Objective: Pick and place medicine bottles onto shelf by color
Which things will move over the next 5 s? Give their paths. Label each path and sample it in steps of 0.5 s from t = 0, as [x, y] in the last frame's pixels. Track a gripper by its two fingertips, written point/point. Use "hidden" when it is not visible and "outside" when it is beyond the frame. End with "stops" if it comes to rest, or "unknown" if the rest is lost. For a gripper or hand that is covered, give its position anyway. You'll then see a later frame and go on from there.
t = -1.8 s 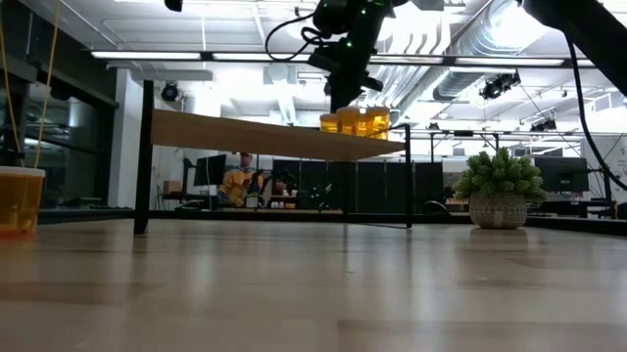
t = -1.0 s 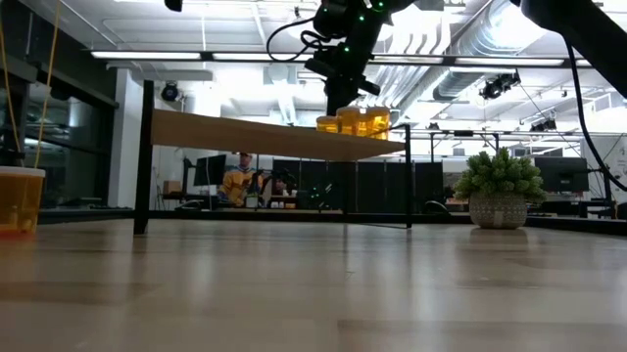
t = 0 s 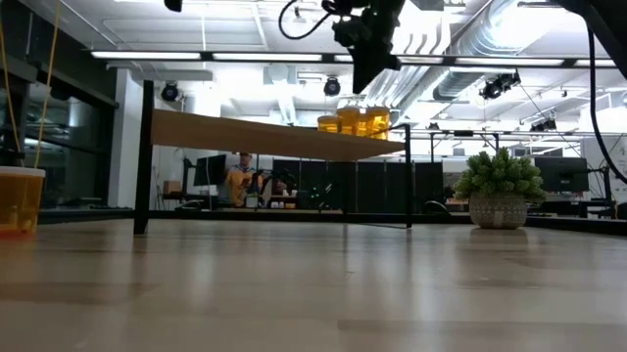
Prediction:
robot's right gripper: [357, 93]/[357, 93] [349, 104]/[349, 104] [348, 105]/[348, 105] [346, 110]/[346, 110] [341, 112]/[341, 112] [340, 114]/[340, 114] [338, 114]/[338, 114] [338, 113]/[338, 113] [333, 104]/[333, 104] [341, 55]/[341, 55] outside

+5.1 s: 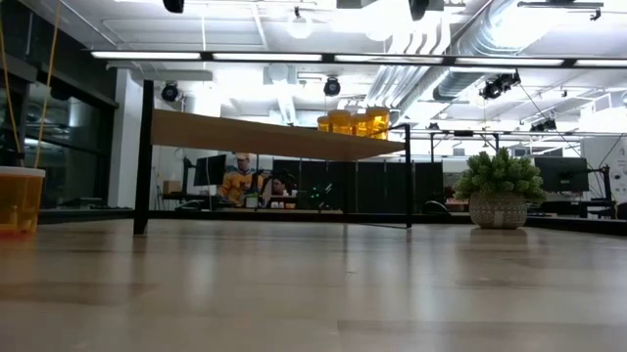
white-capped amber pill bottle: [15, 201] [15, 201] [15, 201] [15, 201] [15, 201] [15, 201] [15, 201] [15, 201] [15, 201] [10, 200] [35, 127]
robot's left gripper: outside outside [133, 8]/outside [53, 74]/[53, 40] [41, 130]/[51, 115] [39, 149]/[33, 145] [26, 177]/[15, 180] [40, 180]/[31, 182] [30, 185]/[19, 188] [31, 189]/[22, 192] outside

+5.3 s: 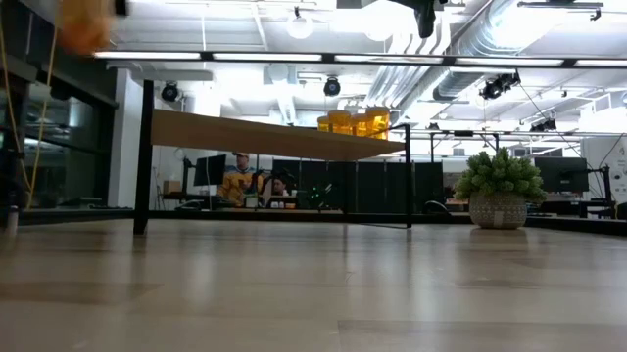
white-capped amber pill bottle: [85, 20] [228, 37] [304, 81] [330, 100] [336, 102] [341, 100] [345, 99] [345, 98] [344, 96] [356, 91] [368, 97]
robot's left gripper: [93, 26]/outside [235, 28]/[236, 13] [306, 76]/[310, 73] [324, 96]/[329, 95] [322, 97]/[327, 96] [326, 96]/[331, 93] [337, 92]/[343, 88] [339, 90]/[346, 86] [346, 87]/[353, 82] [354, 82]/[364, 74] [364, 92]/[376, 85]
robot's right gripper: outside outside outside outside outside [357, 85]/[357, 85] [358, 91]/[358, 91] [358, 106]/[358, 106] [361, 92]/[361, 92] [391, 64]/[391, 64] [402, 57]/[402, 57]

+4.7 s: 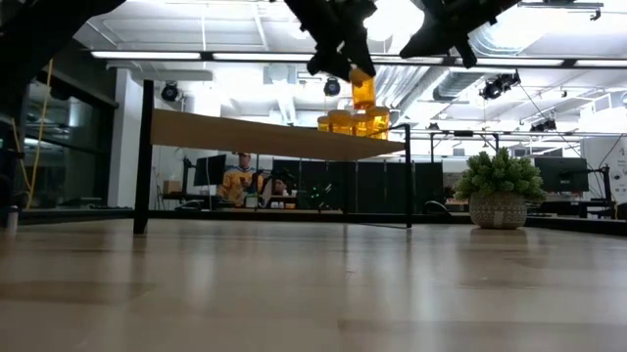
white-capped amber pill bottle: [362, 89] [367, 101] [358, 108] [358, 114] [357, 115] stops
robot's left gripper: [358, 83]/[370, 75] [360, 93]/[373, 88] [354, 99]/[366, 95] [352, 105]/[365, 102] [350, 105]/[364, 102] [349, 105]/[365, 102] [351, 104]/[368, 99] [354, 69]/[370, 59] outside outside outside
robot's right gripper: [399, 58]/[399, 58] [402, 57]/[402, 57] [401, 57]/[401, 57] [401, 56]/[401, 56] [400, 56]/[400, 56] [400, 56]/[400, 56] [400, 55]/[400, 55] [399, 54]/[399, 54] [391, 41]/[391, 41] outside outside

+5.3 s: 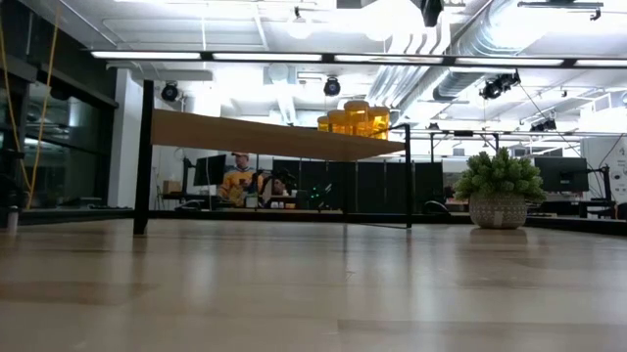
robot's left gripper: outside [166, 23]/outside outside outside outside outside outside outside outside outside outside

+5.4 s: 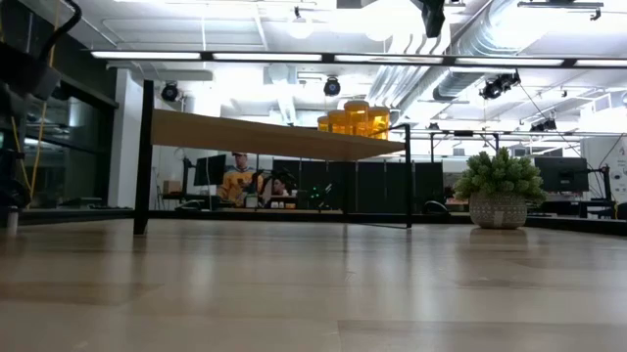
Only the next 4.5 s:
amber pill bottle: hidden hidden [121, 13] [247, 28] [268, 66] [290, 104] [299, 119] stops
robot's left gripper: outside outside outside [262, 52]/[267, 49] [295, 100]/[302, 98] [295, 105]/[303, 104] [294, 114]/[302, 113] [292, 113]/[299, 114] stops

